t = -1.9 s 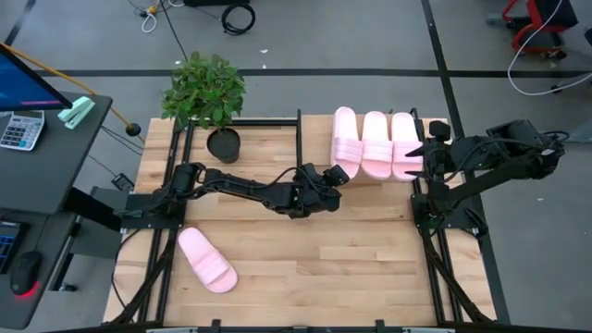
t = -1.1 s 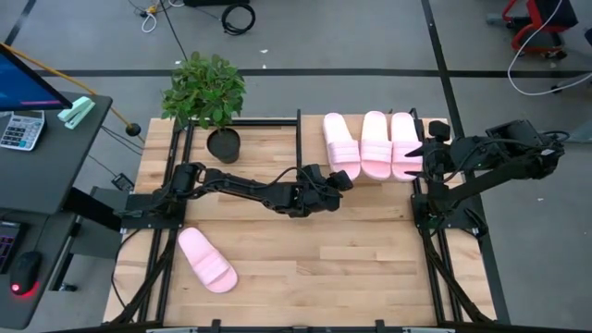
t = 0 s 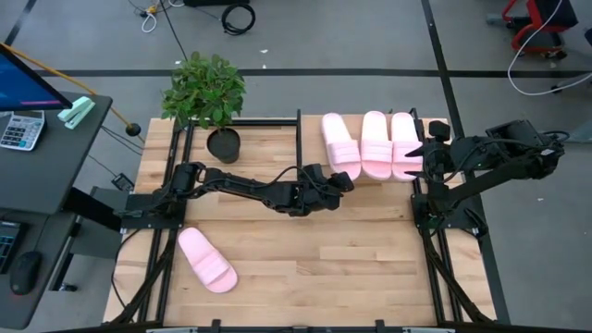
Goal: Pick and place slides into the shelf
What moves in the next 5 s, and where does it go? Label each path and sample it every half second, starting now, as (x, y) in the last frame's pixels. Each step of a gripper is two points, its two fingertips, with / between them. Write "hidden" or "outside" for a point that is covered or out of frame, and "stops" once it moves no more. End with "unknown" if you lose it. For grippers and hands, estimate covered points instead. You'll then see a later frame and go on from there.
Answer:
robot's left gripper: (338, 175)/(346, 173) (340, 179)/(348, 177) (339, 178)/(346, 176) (336, 172)/(342, 171) (335, 163)/(341, 162) (336, 164)/(342, 163) (334, 164)/(343, 163) (333, 167)/(345, 165) (333, 170)/(348, 167) (334, 173)/(350, 170) (336, 178)/(353, 177)

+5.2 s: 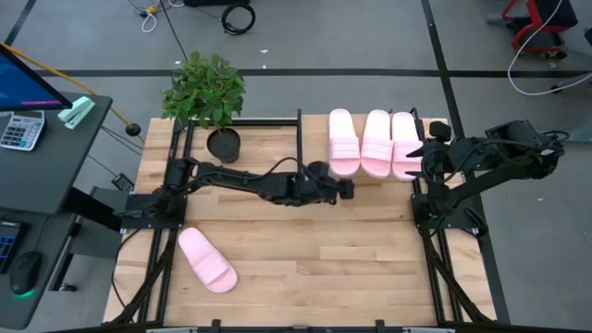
pink slide sandal: (207, 260) (207, 260) (207, 260) (207, 260) (207, 260) (207, 260) (207, 260) (207, 260) (211, 264) (220, 269) (220, 269)
robot's left gripper: (337, 187)/(354, 186) (286, 210)/(306, 218) (244, 211)/(263, 223) (230, 229)/(248, 242) (199, 246)/(216, 260) (197, 248)/(213, 260) (201, 257)/(214, 268) (202, 258)/(215, 269) (207, 263)/(218, 273) (231, 263)/(237, 268) (227, 261)/(233, 264)
robot's right gripper: (405, 173)/(405, 157) (401, 176)/(402, 160) (379, 198)/(378, 183) (351, 220)/(350, 205) (338, 230)/(337, 214) stops

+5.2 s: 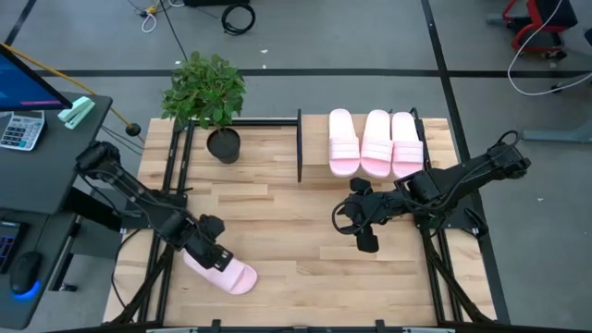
pink slide sandal: (220, 269) (220, 269) (232, 274) (258, 254) (287, 227) (314, 204) (327, 198) (316, 190) (313, 176) (323, 152) (335, 134)
robot's left gripper: (213, 254)/(219, 258) (213, 265)/(224, 272) (236, 278)/(245, 282) (280, 267)/(280, 268) (297, 239)/(297, 240) (306, 220)/(306, 221) (317, 207)/(316, 207) (301, 200)/(301, 201) (299, 185)/(299, 185) (317, 162)/(316, 163) (327, 143)/(326, 144)
robot's right gripper: (339, 231)/(337, 215) (339, 231)/(337, 215) (339, 231)/(337, 215) (344, 230)/(342, 215) (373, 213)/(372, 199) (379, 210)/(377, 196) (378, 211)/(377, 196) (372, 205)/(375, 193) (357, 209)/(361, 197) (359, 188)/(363, 176) (364, 175)/(368, 161)

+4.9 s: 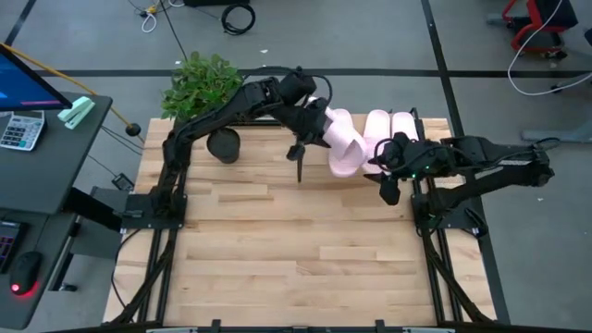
pink slide sandal: (337, 133) (328, 137) (320, 142) (315, 142) (314, 135) (314, 136) (315, 139) (317, 147) (319, 149) stops
robot's left gripper: (331, 145)/(330, 146) (321, 146)/(321, 147) (309, 154)/(309, 154) (309, 154)/(309, 155) (307, 146)/(307, 147) (306, 146)/(306, 147) (306, 147)/(305, 148) (309, 158)/(309, 158) stops
robot's right gripper: (364, 176)/(368, 163) (364, 174)/(368, 160) (347, 155)/(353, 144) (331, 153)/(338, 144) (331, 153)/(338, 144) (328, 154)/(336, 145) (329, 155)/(336, 146) (340, 157)/(347, 149) (338, 141)/(346, 134) (332, 158)/(337, 151) (330, 161)/(336, 154)

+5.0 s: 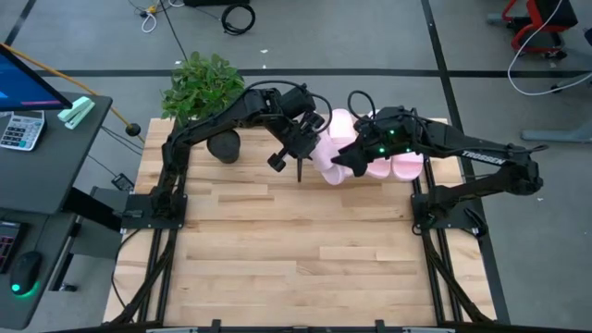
pink slide sandal: (322, 151) (319, 148) (315, 143) (309, 151) (306, 158) (308, 161) (307, 161) (308, 157) (307, 154) (308, 151) (317, 141)
robot's left gripper: (312, 158)/(312, 159) (313, 158)/(312, 159) (306, 148)/(305, 149) (305, 150)/(304, 150) (300, 164)/(299, 164) (301, 168)/(300, 168) (301, 166)/(300, 167) (301, 164)/(301, 165) (301, 164)/(301, 165) (306, 161)/(304, 162) (318, 147)/(314, 151)
robot's right gripper: (331, 160)/(336, 153) (327, 158)/(332, 150) (345, 178)/(342, 160) (340, 164)/(331, 156) (335, 188)/(326, 181) (328, 179)/(320, 173) (328, 182)/(321, 178) (324, 182)/(318, 178) (324, 176)/(322, 175) (324, 172)/(323, 171) (337, 161)/(336, 160)

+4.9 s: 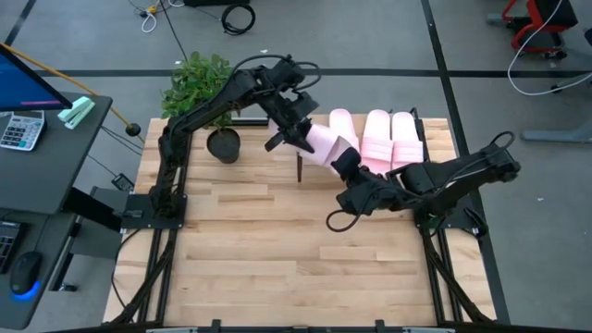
pink slide sandal: (314, 142) (331, 135) (340, 131) (348, 128) (335, 126) (323, 130) (318, 136) stops
robot's left gripper: (316, 149)/(313, 153) (324, 135)/(318, 142) (332, 106)/(328, 119) (320, 75)/(322, 89) (301, 61)/(305, 74) (294, 66)/(297, 78) (293, 66)/(296, 76) stops
robot's right gripper: (335, 162)/(334, 160) (342, 159)/(341, 157) (348, 148)/(348, 146) (348, 148)/(349, 146) (328, 138)/(330, 137) (314, 135)/(316, 134) (308, 145)/(310, 143) (310, 151)/(312, 149) (312, 153)/(314, 152) (311, 160)/(313, 159) (313, 161)/(314, 160)

